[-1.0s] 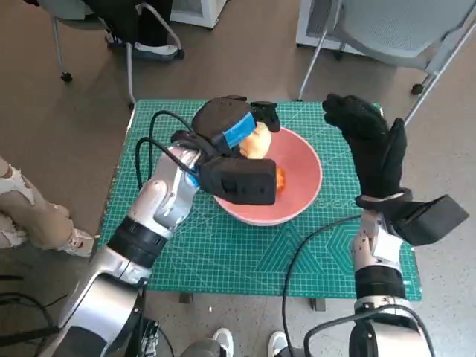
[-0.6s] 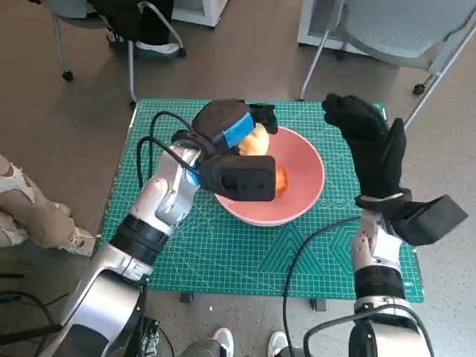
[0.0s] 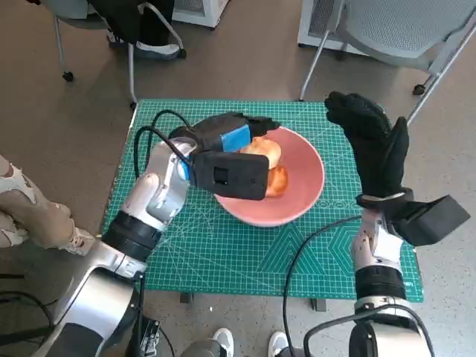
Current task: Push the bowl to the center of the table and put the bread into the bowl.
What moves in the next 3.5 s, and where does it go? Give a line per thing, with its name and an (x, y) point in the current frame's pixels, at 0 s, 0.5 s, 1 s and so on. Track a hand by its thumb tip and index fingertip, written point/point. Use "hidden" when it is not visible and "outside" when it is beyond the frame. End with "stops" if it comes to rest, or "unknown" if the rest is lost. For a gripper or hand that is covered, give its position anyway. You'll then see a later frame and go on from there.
hand on the left: (254, 165)/(277, 124) (250, 157)/(263, 93) (247, 149)/(248, 62) (239, 146)/(230, 46) (225, 151)/(208, 50) (222, 152)/(204, 53) (219, 152)/(200, 54) (216, 151)/(196, 55)
hand on the right: (402, 118)/(332, 94) (405, 114)/(329, 87) (408, 110)/(326, 80) (406, 108)/(320, 75) (399, 107)/(312, 73) (399, 105)/(311, 72) (398, 104)/(311, 72) (398, 102)/(312, 69)

